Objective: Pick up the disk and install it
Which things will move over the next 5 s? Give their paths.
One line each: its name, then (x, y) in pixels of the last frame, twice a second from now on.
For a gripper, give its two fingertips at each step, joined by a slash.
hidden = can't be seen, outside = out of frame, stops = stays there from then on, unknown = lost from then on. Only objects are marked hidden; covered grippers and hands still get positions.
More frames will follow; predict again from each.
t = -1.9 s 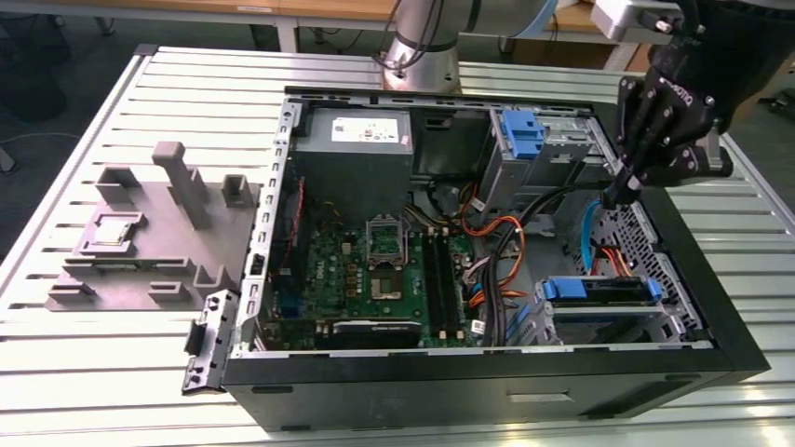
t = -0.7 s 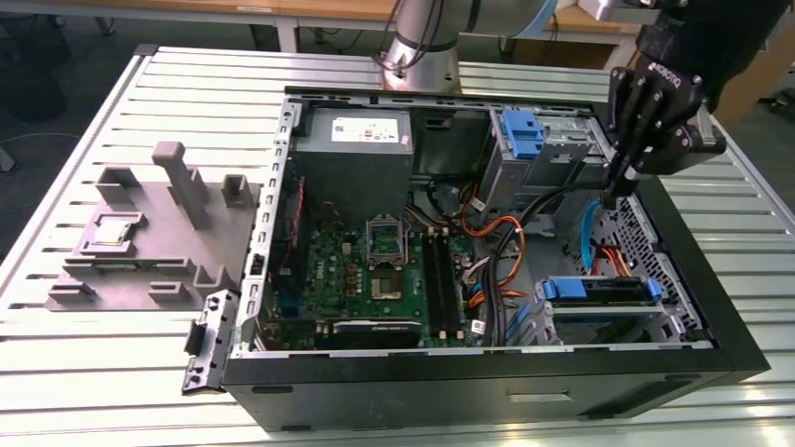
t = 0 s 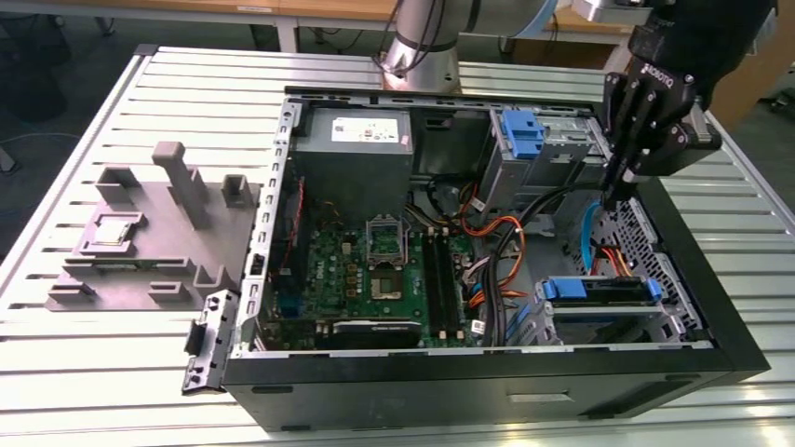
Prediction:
gripper: (612, 189)/(619, 198) (613, 195)/(620, 204) (609, 202)/(615, 210) (606, 208)/(613, 217) (608, 214)/(611, 218) (611, 218)/(614, 222) (612, 223)/(618, 229) (615, 230)/(620, 235) (617, 237)/(621, 241) stops

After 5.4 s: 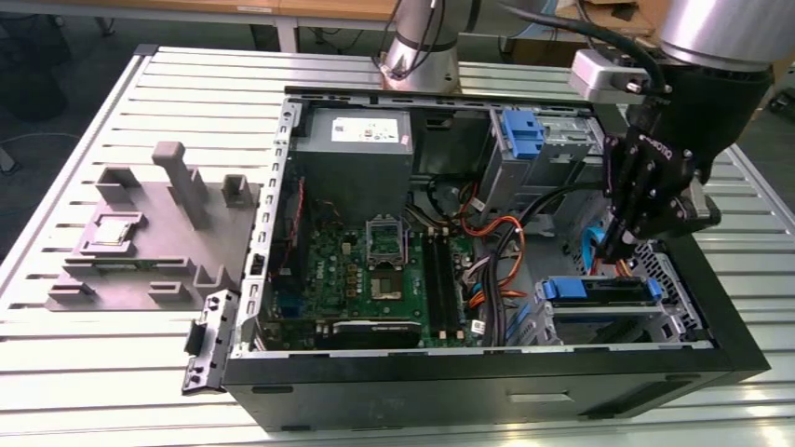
gripper: (616, 250)/(619, 255) (618, 259)/(621, 264) (614, 260)/(617, 265) (616, 266)/(619, 271) (616, 265)/(619, 270) (614, 264)/(617, 269) (616, 267)/(618, 273) stops

